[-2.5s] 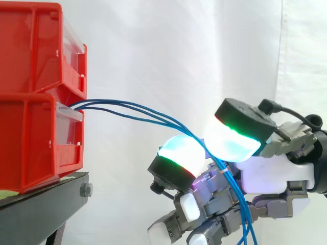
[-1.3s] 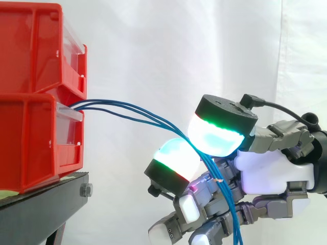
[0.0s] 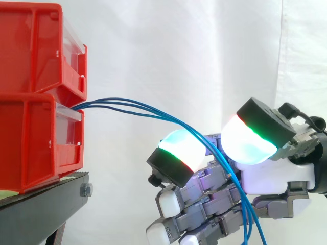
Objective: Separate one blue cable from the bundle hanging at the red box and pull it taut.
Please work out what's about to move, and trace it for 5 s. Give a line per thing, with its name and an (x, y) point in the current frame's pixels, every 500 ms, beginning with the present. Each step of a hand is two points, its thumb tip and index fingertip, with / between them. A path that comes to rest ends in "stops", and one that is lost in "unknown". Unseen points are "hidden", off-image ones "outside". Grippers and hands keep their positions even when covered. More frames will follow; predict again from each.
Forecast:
blue cable: (180, 124) (179, 125) (180, 127) (182, 129) (181, 130) (181, 131) (183, 133) (183, 133) (182, 132) (182, 131) (178, 132)
blue cable: (185, 126) (182, 126) (183, 126) (183, 128) (182, 129) (182, 129) (184, 130) (183, 131) (181, 131) (178, 133) (172, 136)
blue cable: (183, 126) (181, 126) (181, 128) (181, 130) (180, 131) (180, 131) (181, 131) (181, 132) (179, 132) (174, 134) (169, 137)
robot hand: (229, 152)/(193, 137) (216, 147)/(192, 139) (218, 151)/(193, 140) (210, 142)/(194, 142) (203, 143)/(194, 143) (203, 129)/(195, 144) (194, 125)/(196, 144) (194, 134)/(196, 144) (198, 137)/(195, 145) (214, 160)/(195, 145) (203, 147)/(190, 146)

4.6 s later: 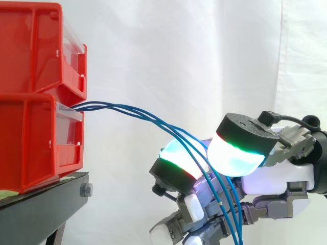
blue cable: (182, 131) (177, 132) (172, 130) (172, 130) (165, 137) (166, 137) (167, 142) (170, 140) (175, 142) (181, 144) (188, 141)
blue cable: (177, 133) (171, 137) (136, 154) (136, 154) (131, 158) (131, 158) (132, 158) (133, 158) (134, 160) (137, 164) (152, 164)
blue cable: (172, 134) (168, 137) (131, 157) (131, 157) (123, 159) (124, 159) (124, 160) (127, 160) stops
robot hand: (218, 165)/(195, 145) (199, 143)/(189, 146) (194, 148)/(184, 148) (187, 131)/(185, 149) (191, 155)/(178, 154) (185, 148)/(179, 154) (192, 153)/(181, 156) (193, 142)/(185, 155) (194, 149)/(188, 153) (195, 148)/(189, 152) (205, 145)/(200, 150)

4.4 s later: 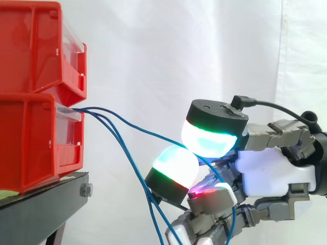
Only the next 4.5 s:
blue cable: (179, 144) (186, 142) (193, 139) (200, 136) stops
blue cable: (134, 164) (149, 164) (163, 165) (178, 165) (177, 163) (155, 164) (147, 165) stops
robot hand: (193, 148)/(187, 152) (203, 146)/(198, 150) (213, 144)/(208, 148) (223, 141)/(219, 146) (230, 142)/(224, 147) (231, 144)/(225, 148) stops

